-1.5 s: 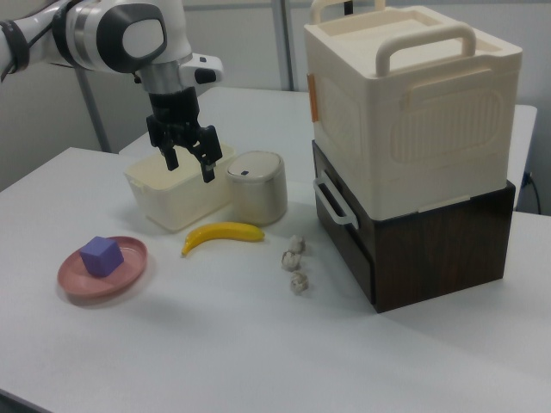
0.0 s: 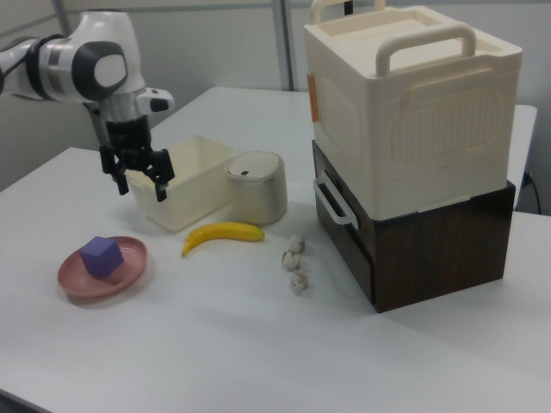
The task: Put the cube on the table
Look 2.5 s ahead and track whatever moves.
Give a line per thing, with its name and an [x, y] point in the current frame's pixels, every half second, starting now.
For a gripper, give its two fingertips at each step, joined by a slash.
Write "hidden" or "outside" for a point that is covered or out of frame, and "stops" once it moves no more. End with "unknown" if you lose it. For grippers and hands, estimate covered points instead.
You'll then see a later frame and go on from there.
purple cube: [102, 256] [102, 256] [109, 251] [128, 237] [161, 249] [198, 268]
gripper: [161, 199]/[127, 193] [119, 231]/[86, 225] [112, 255]/[83, 249] [130, 246]/[110, 244] [202, 247]/[181, 245] [221, 256]/[193, 252]

